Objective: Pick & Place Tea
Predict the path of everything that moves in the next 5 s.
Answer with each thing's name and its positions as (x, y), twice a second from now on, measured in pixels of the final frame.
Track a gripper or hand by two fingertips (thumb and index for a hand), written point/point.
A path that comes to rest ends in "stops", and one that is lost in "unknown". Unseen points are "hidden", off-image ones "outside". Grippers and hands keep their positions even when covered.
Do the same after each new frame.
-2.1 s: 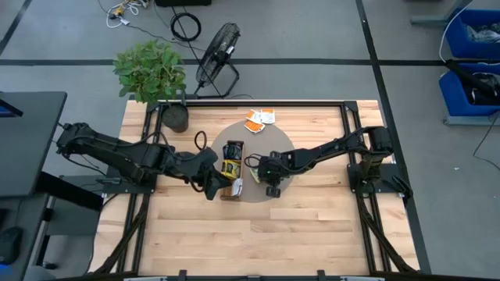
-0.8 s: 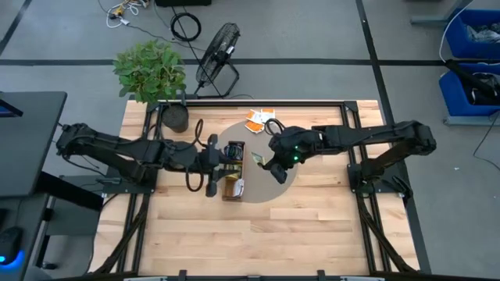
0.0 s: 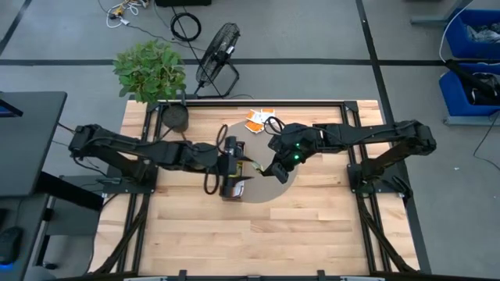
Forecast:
yellow-green tea packet: (257, 166) (257, 170) (256, 172) (256, 174) (251, 176) (253, 168) (244, 157) (237, 148) stops
robot's left gripper: (253, 162)/(252, 177) (258, 165)/(256, 178) (257, 172)/(257, 173) (255, 173)/(255, 173) (249, 176)/(249, 176) (251, 169)/(251, 169) (238, 158)/(238, 158) (238, 147)/(238, 147) stops
robot's right gripper: (263, 175)/(263, 175) (264, 176)/(264, 176) (264, 177)/(264, 177) (265, 182)/(265, 179) (269, 169)/(267, 161) (266, 172)/(264, 162) (259, 159)/(259, 149) (254, 159)/(255, 148) (253, 155)/(254, 143) (246, 156)/(248, 145) (247, 152)/(247, 150)

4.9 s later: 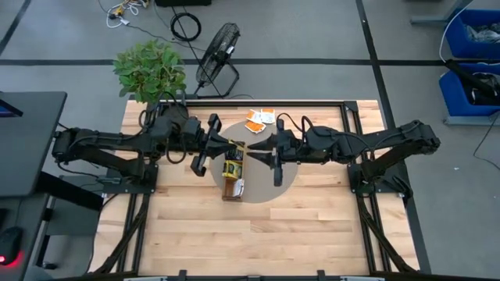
yellow-green tea packet: (237, 145) (241, 145) (245, 143) (250, 135) (256, 127) (261, 121) (261, 121) (260, 124) (260, 125) (259, 127) (254, 135)
robot's left gripper: (237, 145)/(237, 145) (238, 143)/(238, 144) (238, 139)/(238, 140) (239, 138)/(237, 140) (240, 132)/(238, 133) (241, 122)/(237, 115) (254, 123)/(252, 113) (257, 128)/(257, 119) (256, 127)/(257, 122) (256, 126)/(256, 126) (254, 137)/(254, 137)
robot's right gripper: (247, 154)/(247, 147) (247, 152)/(247, 151) (252, 147)/(252, 147) (254, 145)/(254, 145) (268, 129)/(268, 129) (271, 126)/(271, 126) (268, 124)/(268, 124) (267, 126)/(267, 126) (268, 127)/(268, 127) (269, 127)/(269, 127) (268, 139)/(270, 130)

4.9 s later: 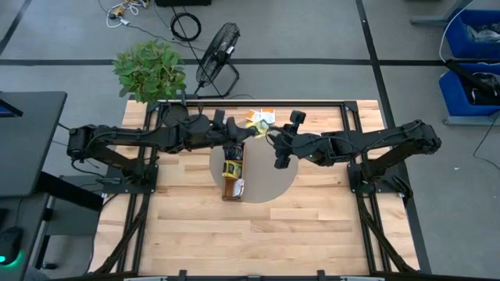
yellow-green tea packet: (258, 128) (240, 161) (234, 166) stops
robot's left gripper: (255, 132)/(255, 132) (239, 161)/(239, 161) (231, 168)/(231, 168) (232, 171)/(232, 171) (233, 173)/(233, 173) (234, 172)/(235, 172) (235, 172)/(235, 172) (235, 171)/(235, 171) (235, 173)/(235, 173) (237, 173)/(237, 173) (235, 171)/(239, 172)
robot's right gripper: (268, 134)/(270, 127) (272, 146)/(276, 134) (271, 149)/(275, 139) stops

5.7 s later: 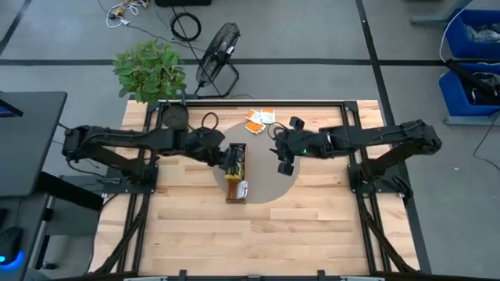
orange and white tea packet: (267, 116) (267, 116) (267, 116) (267, 116) (266, 116) (266, 116) (267, 117) (269, 120) (271, 127) (262, 148) (253, 167)
human hand: outside outside (303, 276)/(309, 268) (295, 268)/(300, 256) (294, 264)/(300, 253) (293, 263)/(300, 253) (293, 263)/(299, 253) outside outside outside outside
robot's left gripper: (233, 162)/(237, 164) (229, 169)/(232, 172) (230, 157)/(234, 159) (232, 143)/(235, 144) (231, 143)/(235, 145) (231, 143)/(235, 145) (231, 143)/(235, 145) (231, 143)/(235, 145) (239, 144)/(240, 152) (242, 152)/(241, 161) (242, 158)/(241, 172)
robot's right gripper: (270, 148)/(273, 139) (270, 134)/(276, 123) (275, 132)/(277, 120) (270, 127)/(271, 116) (268, 124)/(270, 114) (269, 124)/(271, 115) (270, 120)/(271, 119) (274, 113)/(274, 113) (272, 130)/(272, 130) (265, 166)/(265, 166) (256, 169)/(256, 169)

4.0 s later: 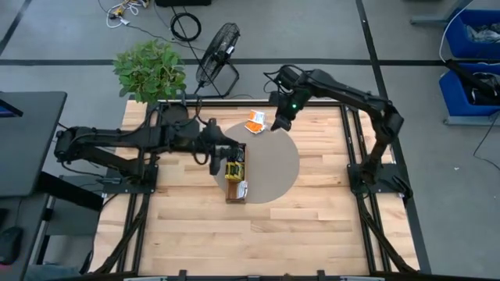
orange and white tea packet: (271, 127) (262, 148) (253, 167) (254, 168) (255, 168) (250, 161) (244, 153) (234, 149) (221, 154) (212, 160) (222, 160)
robot's left gripper: (239, 144)/(240, 152) (242, 152)/(241, 161) (242, 158)/(241, 172) (251, 156)/(250, 172) (251, 164)/(251, 169) (251, 165)/(251, 166) (242, 154)/(242, 154) (228, 140)/(228, 140) (210, 144)/(210, 144) (208, 163)/(208, 163) (215, 161)/(215, 161)
robot's right gripper: (272, 130)/(272, 130) (265, 166)/(265, 166) (256, 169)/(256, 169) (256, 170)/(256, 170) (256, 170)/(256, 170) (256, 171)/(256, 169) (264, 159)/(264, 153) (253, 147)/(254, 137) (254, 143)/(256, 132) (251, 149)/(252, 137) (242, 159)/(240, 148)

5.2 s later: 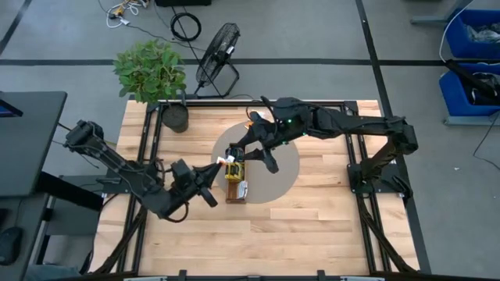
orange and white tea packet: (226, 160) (233, 159) (234, 159) (233, 160) (235, 158) (234, 158) (234, 155) (232, 152) (233, 151) (233, 154) (234, 159)
robot's left gripper: (220, 163)/(220, 163) (228, 161)/(228, 161) (229, 160)/(230, 160) (229, 160)/(229, 160) (230, 160)/(230, 160) (229, 161)/(229, 161) (228, 156)/(228, 156) (227, 154)/(227, 154) (228, 152)/(228, 153) (229, 155)/(229, 155) (228, 162)/(230, 165)
robot's right gripper: (238, 159)/(235, 147) (239, 163)/(234, 152) (242, 170)/(237, 160) (241, 165)/(238, 160) (242, 156)/(242, 156) (251, 147)/(251, 147) (247, 153)/(246, 133) (241, 161)/(239, 144) (236, 160)/(235, 147) (237, 158)/(237, 157) (240, 161)/(240, 161)

